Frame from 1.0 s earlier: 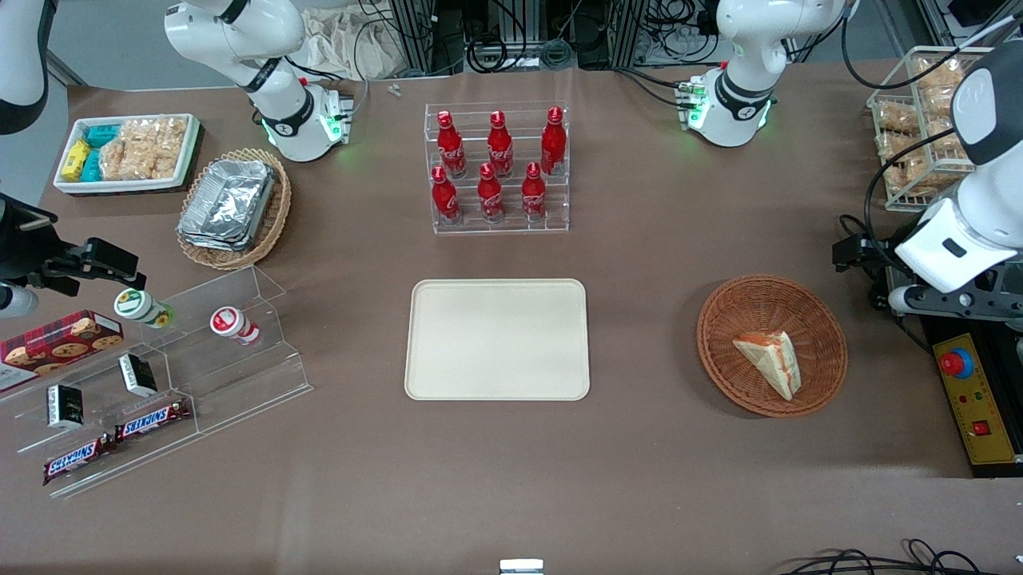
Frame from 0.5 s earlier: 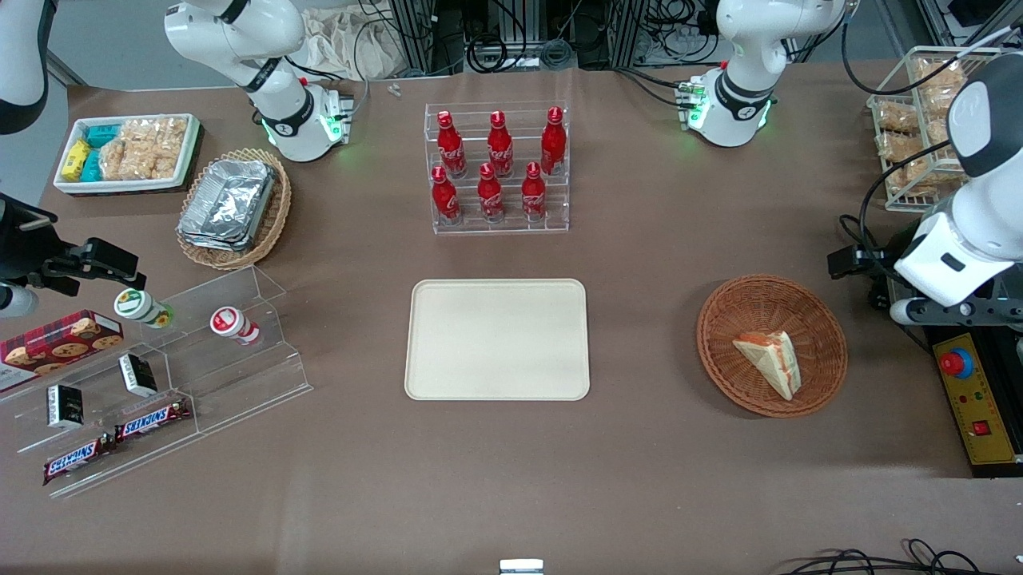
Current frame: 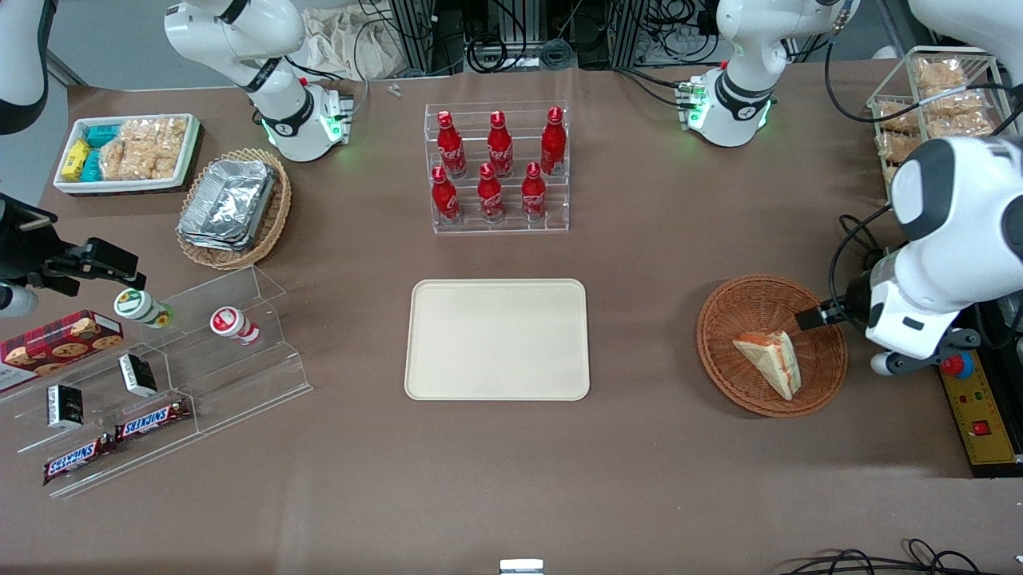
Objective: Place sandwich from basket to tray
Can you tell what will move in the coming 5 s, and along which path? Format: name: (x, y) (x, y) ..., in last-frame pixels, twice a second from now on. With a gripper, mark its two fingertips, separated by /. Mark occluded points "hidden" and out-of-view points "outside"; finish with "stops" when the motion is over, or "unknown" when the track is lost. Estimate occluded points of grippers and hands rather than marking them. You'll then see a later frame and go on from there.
triangular sandwich: (770, 361) (770, 361) (770, 361) (770, 361) (771, 361) (775, 358) (803, 337) (740, 311) (620, 333) (574, 339) (564, 339)
gripper: (805, 331)/(854, 312) (788, 363)/(826, 336) (771, 366)/(805, 339) (758, 362)/(791, 335) (762, 359)/(777, 346) (773, 355)/(780, 349) (802, 331)/(810, 325) (734, 297)/(745, 293) (609, 312)/(619, 310) (570, 323)/(579, 322) (555, 328)/(564, 328)

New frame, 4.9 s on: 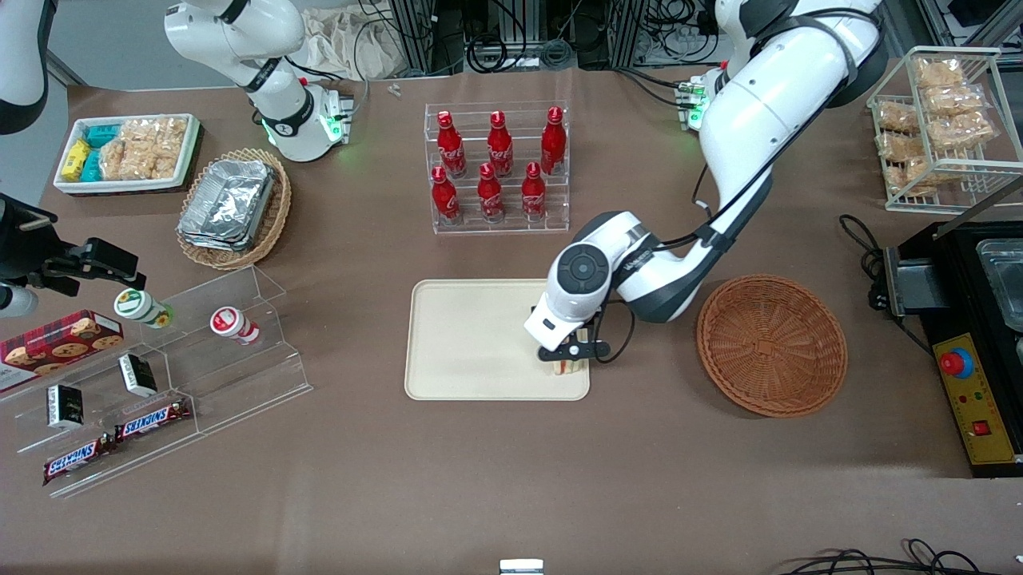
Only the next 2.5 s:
gripper: (558, 327)/(567, 326) (555, 324)/(581, 322) (556, 310)/(602, 305) (585, 311)/(633, 300) (722, 326)/(781, 317) (792, 303)/(851, 307)

